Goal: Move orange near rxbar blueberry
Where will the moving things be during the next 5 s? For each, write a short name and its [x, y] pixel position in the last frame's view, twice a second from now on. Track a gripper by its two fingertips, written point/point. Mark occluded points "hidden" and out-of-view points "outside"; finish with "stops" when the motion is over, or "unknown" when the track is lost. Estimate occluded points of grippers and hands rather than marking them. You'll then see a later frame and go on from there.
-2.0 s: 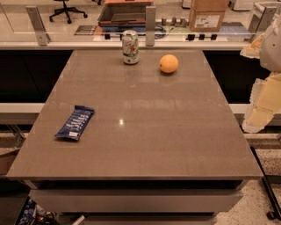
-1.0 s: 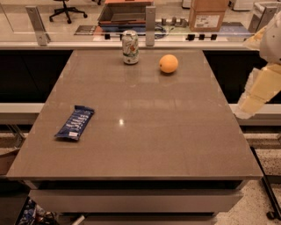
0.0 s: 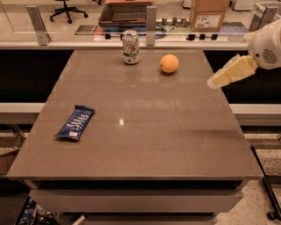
robot gripper with yellow fingers: [211, 84]/[246, 37] [197, 73]/[232, 34] [190, 70]/[223, 34] [178, 69]/[211, 38] [169, 67]/[200, 41] [164, 69]/[192, 45] [162, 73]/[187, 51] [161, 74]/[182, 56] [162, 71]/[169, 59] [161, 71]/[168, 60] [160, 71]/[167, 60]

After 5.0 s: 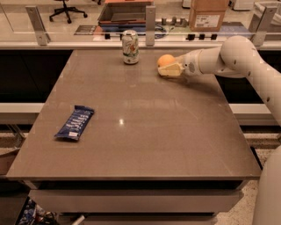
orange: [167, 64] [167, 62] [168, 59] [167, 59] [162, 64] [150, 76] [136, 89] [125, 102] [118, 111] [113, 116] [109, 117]
robot gripper with yellow fingers: [160, 71]/[167, 60] [160, 70]/[167, 58] [162, 67]/[168, 55] [161, 68]/[166, 55] [157, 74]/[161, 60] [144, 87]/[149, 71] [130, 102]/[135, 84] [119, 116]/[124, 97] [113, 125]/[117, 106] [109, 131]/[111, 111] [106, 131]/[108, 112]

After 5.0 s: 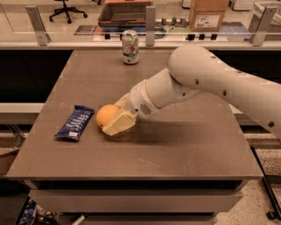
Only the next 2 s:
robot gripper with yellow fingers: [106, 131]/[108, 112] [104, 130]/[107, 111] [104, 131]/[106, 112] [104, 134]/[108, 108] [105, 144]/[115, 97]

